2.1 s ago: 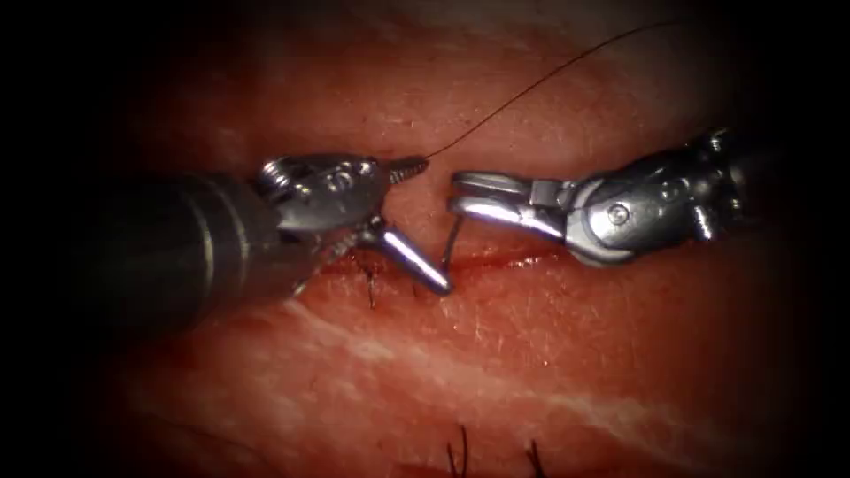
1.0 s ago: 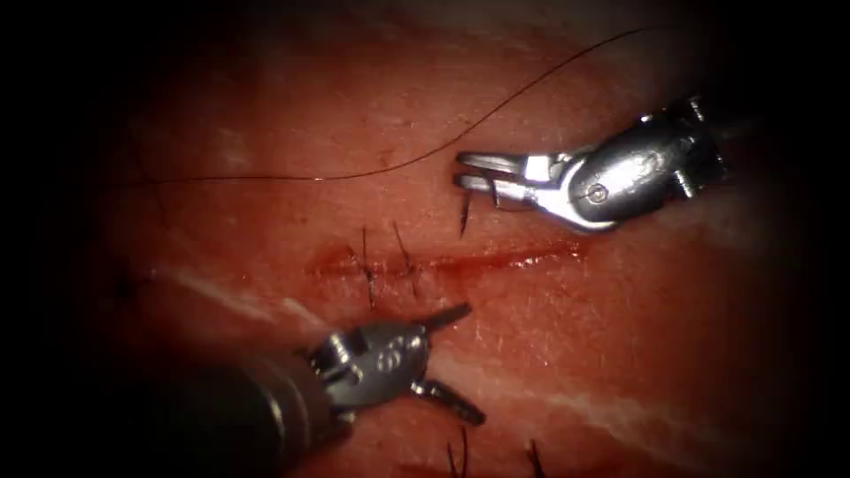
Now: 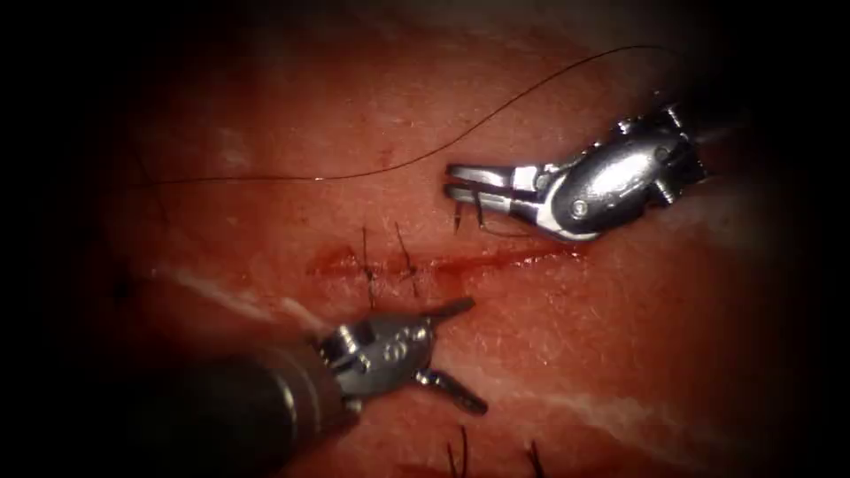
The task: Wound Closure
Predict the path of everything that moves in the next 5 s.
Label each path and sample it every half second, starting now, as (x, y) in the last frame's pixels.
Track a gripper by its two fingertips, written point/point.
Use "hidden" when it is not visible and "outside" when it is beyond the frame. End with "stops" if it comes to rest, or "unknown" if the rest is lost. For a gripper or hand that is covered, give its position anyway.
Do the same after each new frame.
curved suture needle: (467, 206) (463, 234) (459, 263) (457, 287) (464, 292) (442, 292) (464, 261) (481, 238) (484, 244) (486, 242) (475, 233)
black suture thread: (471, 129) (486, 144) (500, 160) (512, 174) (515, 179) (502, 173) (500, 156) (499, 144) (501, 146) (502, 146) (488, 137)
left gripper: (471, 303)/(483, 409) (463, 299)/(477, 403) (455, 295)/(471, 397) (447, 294)/(463, 393) (437, 304)/(446, 401) (444, 328)/(448, 426) (455, 309)/(461, 406) (463, 293)/(470, 390) (458, 292)/(465, 386) (455, 290)/(461, 383) (451, 289)/(458, 382)
right gripper: (448, 170)/(445, 191) (443, 199)/(441, 219) (439, 229)/(437, 247) (437, 254)/(435, 271) (441, 262)/(440, 276) (426, 272)/(426, 285) (444, 235)/(443, 251) (458, 205)/(457, 224) (458, 210)/(458, 229) (458, 205)/(458, 223) (449, 197)/(449, 215)

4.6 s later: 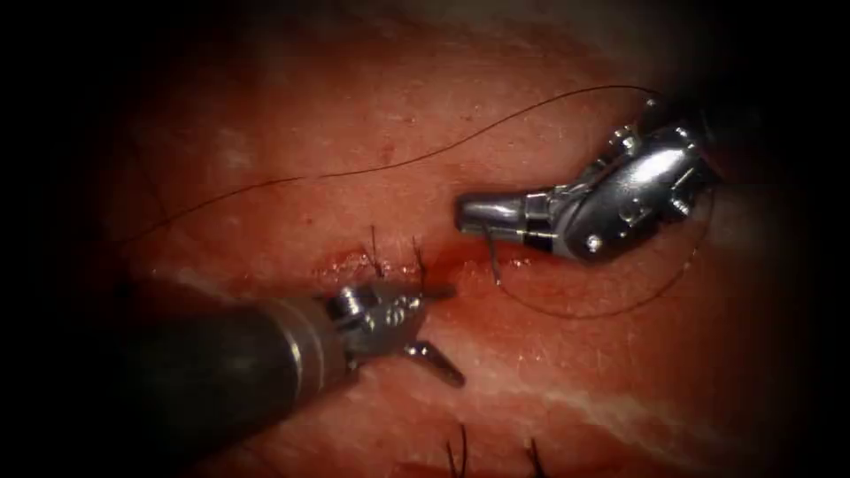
curved suture needle: (486, 242) (473, 231) (460, 220) (446, 208) (448, 238) (451, 267) (456, 259) (457, 252) (458, 255) stops
black suture thread: (502, 146) (484, 135) (467, 124) (449, 113) (461, 113) (473, 113) (463, 108) (455, 106) (454, 106) (444, 115) (435, 117)
left gripper: (454, 289)/(461, 382) (451, 289)/(458, 382) (447, 289)/(455, 381) (444, 288)/(452, 380) (441, 293)/(449, 383) (438, 297)/(446, 386) (437, 307)/(432, 405) (453, 282)/(441, 366) (474, 288)/(466, 323) (475, 287)/(472, 303) (465, 288)/(463, 304)
right gripper: (458, 203)/(458, 222) (447, 196)/(447, 213) (436, 188)/(436, 205) (425, 181)/(425, 197) (426, 209)/(427, 225) (427, 237)/(429, 254) (464, 199)/(473, 243) (490, 176)/(501, 229) (491, 175)/(502, 228) (488, 180)/(500, 232) (475, 181)/(484, 222)

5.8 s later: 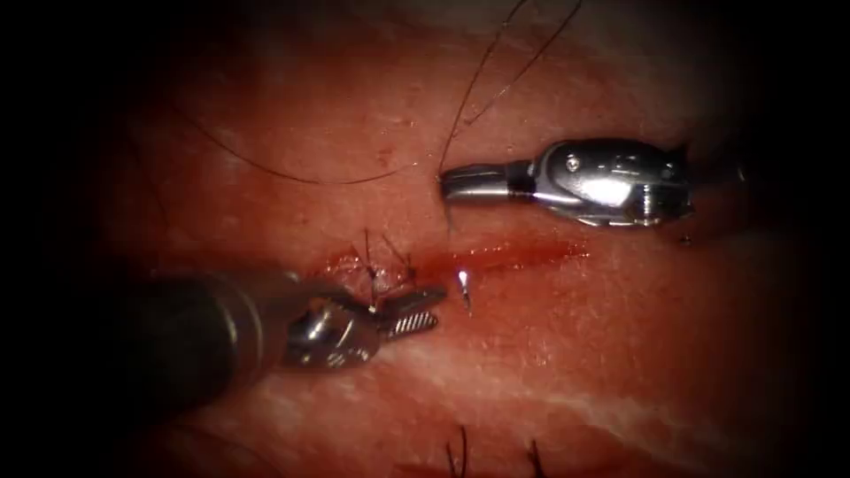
curved suture needle: (454, 244) (456, 247) (458, 252) (463, 269) (460, 282) (458, 281) (460, 281) (460, 280) (464, 276) (468, 302) (475, 313)
black suture thread: (425, 109) (426, 109) (428, 109) (428, 112) (442, 108) (445, 106) (445, 106) (439, 106) (452, 96) (468, 121) (472, 138)
left gripper: (445, 293)/(436, 321) (441, 293)/(434, 318) (438, 292)/(433, 316) (435, 293)/(431, 316) (442, 298)/(434, 325) (467, 299)/(428, 365) (479, 296)/(445, 353) (496, 286)/(465, 340) (493, 300)/(487, 313) (506, 318)/(502, 335) (512, 326)/(510, 349)
right gripper: (441, 178)/(442, 193) (429, 165)/(428, 213) (419, 163)/(417, 230) (417, 200)/(418, 232) (434, 211)/(440, 258) (489, 154)/(493, 208) (489, 150)/(491, 204) (484, 160)/(487, 213) (481, 167)/(483, 222) (489, 168)/(492, 223) (520, 191)/(526, 248)

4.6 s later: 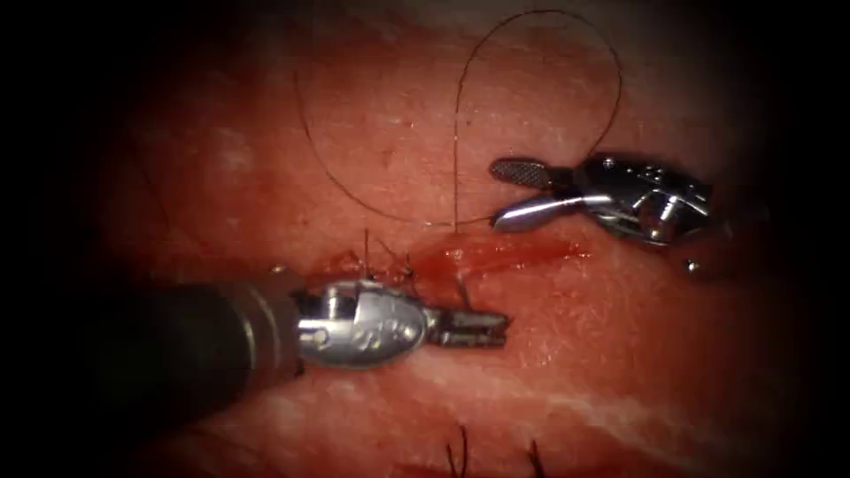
curved suture needle: (469, 307) (478, 308) (486, 254) (486, 215) (491, 269) (491, 312) (480, 306) (483, 305) (482, 306) (487, 299) (505, 282)
black suture thread: (471, 126) (475, 142) (474, 155) (457, 155) (454, 165) (450, 173) (445, 173) (447, 173) (447, 173) (450, 171) (458, 166)
left gripper: (509, 321)/(505, 340) (516, 326)/(515, 350) (529, 291)/(527, 315) (529, 257)/(526, 278) (530, 309)/(526, 329) (531, 349)/(525, 368) (530, 342)/(524, 362) (534, 342)/(529, 361) (532, 343)/(527, 362) (513, 315)/(494, 390) (488, 278)/(465, 378)
right gripper: (490, 169)/(494, 223) (535, 203)/(542, 261) (581, 257)/(594, 322) (570, 280)/(581, 341) (526, 261)/(534, 307) (488, 250)/(493, 282) (474, 262)/(483, 287) (467, 255)/(483, 283) (443, 267)/(457, 288) (453, 258)/(458, 269) (475, 229)/(480, 242)

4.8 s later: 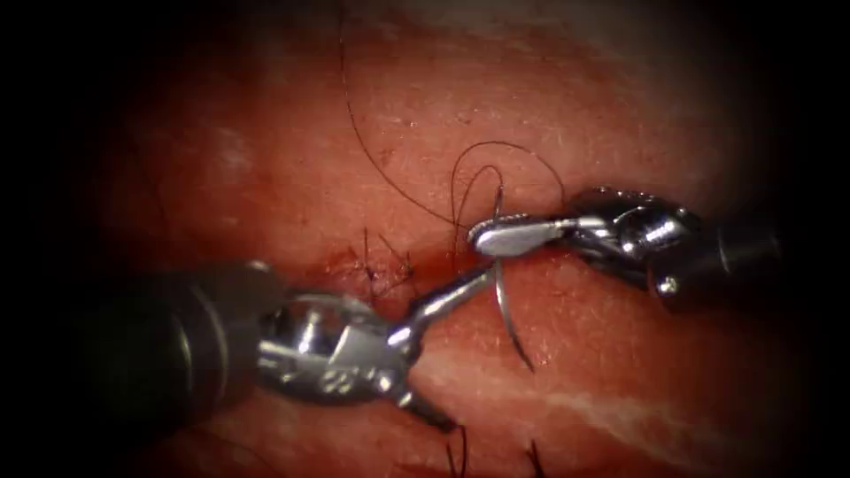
curved suture needle: (503, 284) (507, 279) (501, 276) (495, 272) (488, 263) (471, 236) (457, 234) (452, 240) (454, 244) stops
black suture thread: (456, 166) (461, 166) (451, 173) (442, 180) (436, 181) (428, 173) (428, 174) (436, 175) (442, 174) stops
left gripper: (493, 271)/(454, 428) (482, 288)/(481, 303) (476, 275)/(474, 288) (470, 263)/(468, 274) (464, 257)/(461, 266) (457, 272)/(453, 282) (449, 293)/(445, 302) (447, 314)/(443, 323) (452, 350)/(448, 360) (448, 351)/(444, 361) (458, 347)/(454, 357)
right gripper: (470, 234)/(475, 246) (482, 222)/(486, 236) (478, 217)/(482, 233) (474, 213)/(477, 230) (469, 203)/(472, 220) (454, 178)/(457, 194) (442, 179)/(443, 194) (435, 188)/(435, 204) (437, 195)/(435, 213) stops

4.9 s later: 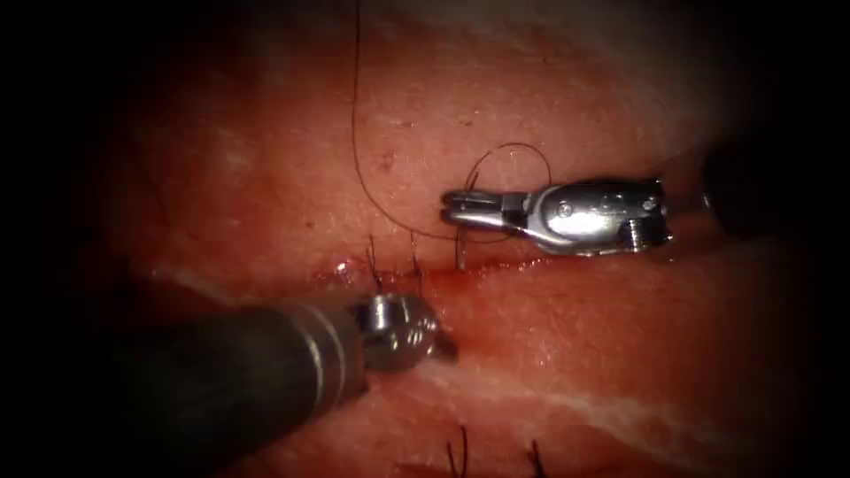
curved suture needle: (461, 240) (456, 246) (454, 239) (453, 231) (452, 233) (451, 246) (456, 255) (455, 259) (452, 262) stops
black suture thread: (441, 169) (437, 166) (438, 164) (442, 161) (444, 160) (448, 163) (462, 167) (474, 166) (486, 164) (498, 162) (507, 163)
right gripper: (444, 198)/(442, 215) (436, 206)/(435, 222) (432, 198)/(430, 214) (428, 189)/(427, 205) (426, 187)/(424, 203) (424, 200)/(423, 217) (431, 209)/(431, 226) (430, 216)/(429, 232) (425, 223)/(424, 237) (421, 230)/(420, 242) (450, 226)/(454, 253)

